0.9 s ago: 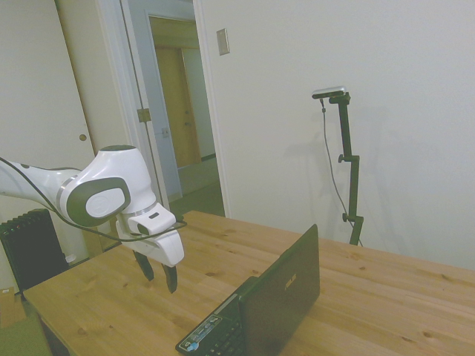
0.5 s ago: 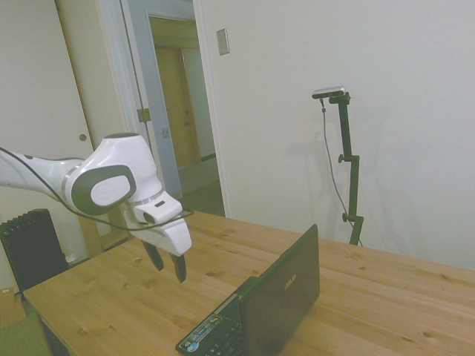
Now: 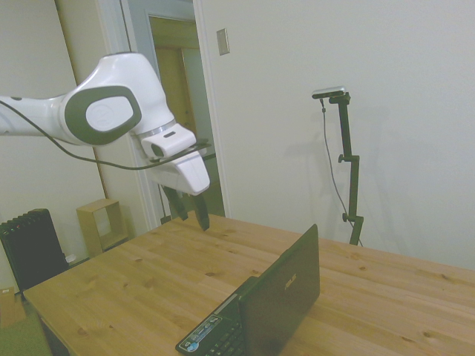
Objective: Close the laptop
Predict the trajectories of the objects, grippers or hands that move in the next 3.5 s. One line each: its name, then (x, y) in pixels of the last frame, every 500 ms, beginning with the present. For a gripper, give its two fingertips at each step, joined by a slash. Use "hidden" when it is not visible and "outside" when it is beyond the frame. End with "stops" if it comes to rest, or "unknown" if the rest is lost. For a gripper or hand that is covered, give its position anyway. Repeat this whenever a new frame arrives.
gripper: (206, 226)/(187, 217) (277, 241)/(251, 224) (324, 289)/(290, 258) (376, 314)/(336, 279) (357, 315)/(322, 284) (345, 305)/(321, 285) (322, 286)/(313, 279) (288, 267)/(287, 267)

